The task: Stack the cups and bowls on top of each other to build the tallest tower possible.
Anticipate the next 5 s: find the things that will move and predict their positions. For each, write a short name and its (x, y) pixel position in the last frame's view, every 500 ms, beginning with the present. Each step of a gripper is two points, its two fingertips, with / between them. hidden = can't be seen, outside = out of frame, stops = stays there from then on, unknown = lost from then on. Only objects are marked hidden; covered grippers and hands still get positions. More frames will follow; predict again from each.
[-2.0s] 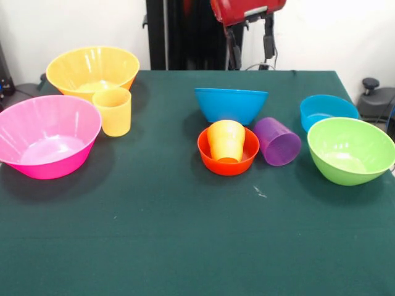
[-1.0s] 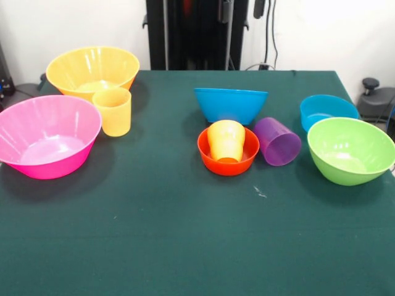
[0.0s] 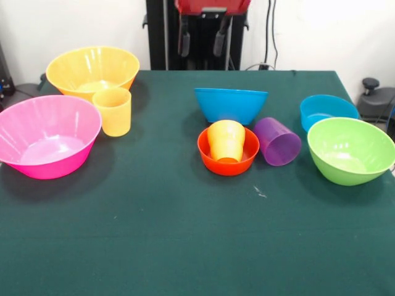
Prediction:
gripper: (217, 53)/(191, 53) (208, 96)/(183, 97) (220, 133)/(196, 136) (239, 147)/(217, 151) (260, 137)/(237, 141) (286, 113)/(261, 118) (304, 132)/(280, 137) (301, 147)/(277, 152) (285, 161)/(263, 165) (280, 169)/(259, 172) (278, 174)/(257, 178)

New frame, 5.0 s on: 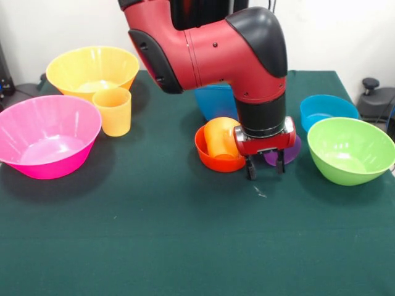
purple cup: (277, 141) (277, 141) (277, 141) (277, 141) (277, 141) (277, 141) (279, 140) (291, 133) (304, 125) (306, 122) (307, 121)
small blue bowl: (328, 115) (328, 115) (328, 115) (328, 115) (328, 115) (328, 115) (328, 115) (330, 115) (336, 109) (337, 106) (337, 105)
green bowl: (351, 151) (351, 151) (351, 151) (351, 151) (351, 151) (351, 151) (351, 151) (364, 150) (371, 150) stops
gripper: (278, 175)/(257, 178) (278, 177)/(257, 180) (278, 177)/(257, 180) (278, 177)/(257, 180) (278, 177)/(257, 180) (279, 174)/(259, 178) (290, 162)/(270, 165) (313, 142)/(292, 144) (326, 131)/(305, 132) (328, 129)/(308, 129) (329, 129)/(308, 129)

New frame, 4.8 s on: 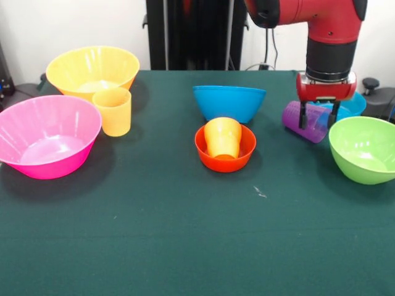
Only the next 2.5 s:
gripper: (328, 129)/(307, 129) (333, 128)/(312, 128) (343, 128)/(323, 127) (343, 121)/(323, 120) (336, 121)/(315, 119) (326, 124)/(306, 121)

